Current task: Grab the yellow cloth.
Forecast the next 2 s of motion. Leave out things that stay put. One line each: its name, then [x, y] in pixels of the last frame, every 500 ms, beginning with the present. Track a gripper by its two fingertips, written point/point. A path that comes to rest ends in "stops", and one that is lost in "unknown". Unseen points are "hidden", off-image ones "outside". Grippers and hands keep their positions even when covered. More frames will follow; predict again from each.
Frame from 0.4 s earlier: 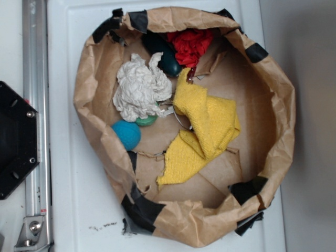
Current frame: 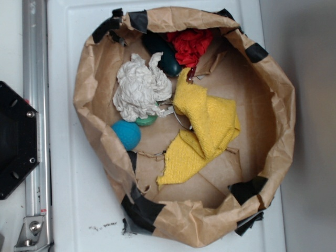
black robot gripper: outside [109, 135]/[117, 79] [177, 134]/[184, 79] [193, 150]/[202, 95] [202, 160]/[213, 105]

